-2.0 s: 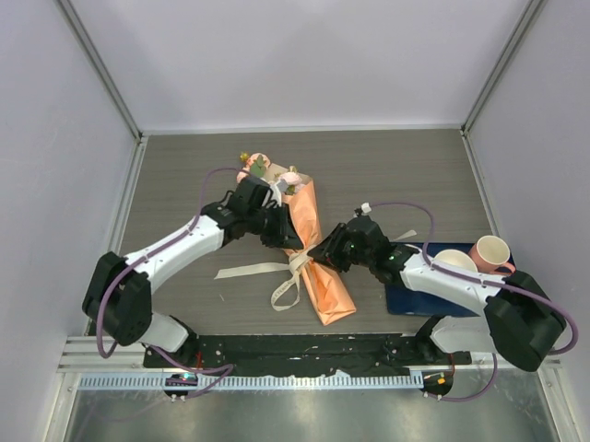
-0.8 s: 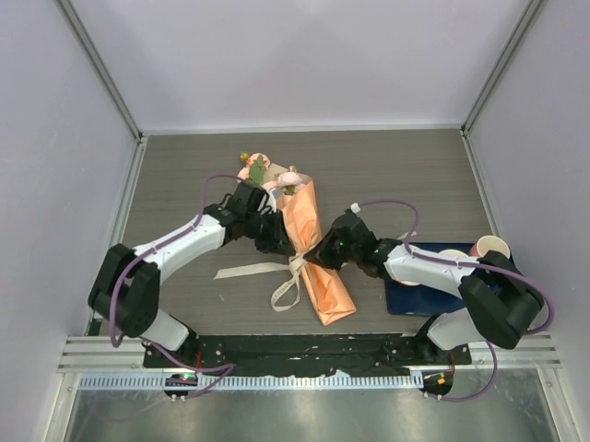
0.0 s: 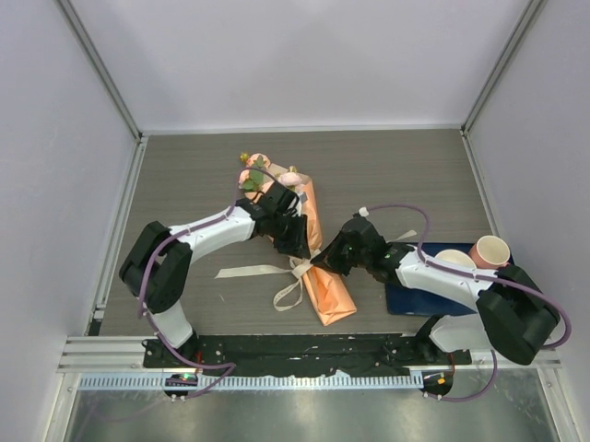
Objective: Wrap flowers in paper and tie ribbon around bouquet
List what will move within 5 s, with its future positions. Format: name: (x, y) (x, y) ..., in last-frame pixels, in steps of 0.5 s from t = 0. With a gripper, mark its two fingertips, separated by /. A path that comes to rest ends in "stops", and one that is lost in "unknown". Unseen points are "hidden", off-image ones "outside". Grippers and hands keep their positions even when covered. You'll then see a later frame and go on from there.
robot's left gripper: (303, 256)/(310, 256) (302, 260)/(312, 261) (307, 261)/(308, 261) (309, 256)/(310, 256) (313, 250)/(313, 250) (312, 239)/(312, 239) (310, 237)/(310, 237) (310, 236)/(310, 236) (311, 237)/(311, 237) (310, 235)/(310, 235) (295, 236)/(307, 231)
robot's right gripper: (313, 262)/(313, 262) (316, 262)/(316, 262) (316, 263)/(316, 263) (318, 267)/(318, 267) (317, 261)/(324, 263) (310, 243)/(324, 236) (309, 246)/(316, 242) (308, 248)/(321, 242) (303, 239)/(319, 228) (303, 244)/(312, 237) (309, 240)/(309, 240)

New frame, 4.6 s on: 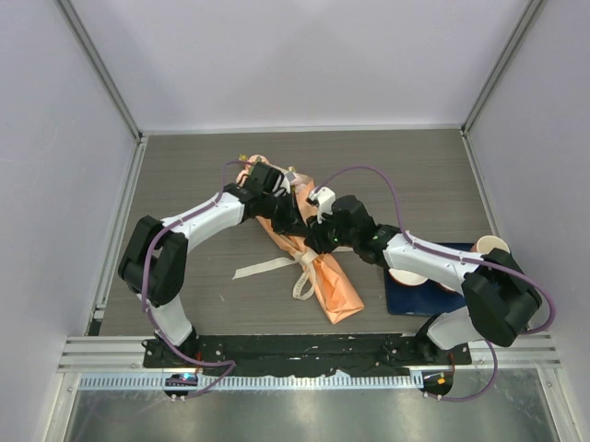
cream ribbon: (299, 265) (299, 266) (300, 266) (303, 266) (307, 265) (309, 266) (310, 266) (311, 267) (312, 266) (313, 262) (319, 250)
robot's left gripper: (310, 235)/(310, 235) (282, 240)/(299, 235) (280, 290)/(306, 304) (296, 284)/(313, 296) (301, 297)/(301, 297) (294, 306)/(294, 306) (288, 315)/(288, 315) (277, 319)/(277, 319) (278, 319)/(278, 319) (277, 317)/(277, 317) (260, 292)/(283, 284)
robot's right gripper: (305, 242)/(310, 238) (309, 239)/(309, 239) (309, 240)/(309, 240) (308, 240)/(308, 240) (319, 236)/(319, 236) (341, 230)/(341, 230) (342, 234)/(342, 234) (337, 221)/(337, 221) (339, 219)/(339, 219) (340, 214)/(340, 214) (351, 203)/(355, 206)

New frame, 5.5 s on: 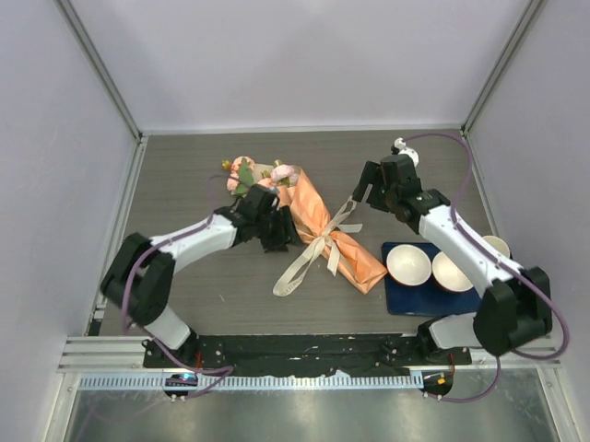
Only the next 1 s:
flower bouquet in orange paper: (301, 221) (301, 195) (301, 194)
cream ribbon: (319, 247) (315, 218) (315, 218)
robot's left gripper: (288, 248)/(302, 243) (276, 201)/(295, 192) (247, 165)/(267, 166)
robot's right gripper: (355, 193)/(382, 201) (364, 201)/(393, 207) (396, 168)/(432, 172)

